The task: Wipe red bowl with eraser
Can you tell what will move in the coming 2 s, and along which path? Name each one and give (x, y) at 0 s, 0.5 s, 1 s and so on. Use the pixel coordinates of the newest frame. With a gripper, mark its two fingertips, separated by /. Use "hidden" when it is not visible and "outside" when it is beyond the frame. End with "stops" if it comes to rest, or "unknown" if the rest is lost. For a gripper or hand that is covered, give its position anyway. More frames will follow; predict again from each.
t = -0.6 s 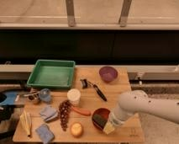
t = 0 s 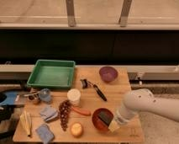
dark grey eraser: (105, 119) (102, 118) (98, 118) (104, 120) (110, 115)
robot's right gripper: (113, 125)/(114, 124) (111, 120)/(112, 119) (107, 123)/(107, 122) (112, 128)/(112, 127) (117, 121)/(118, 120)

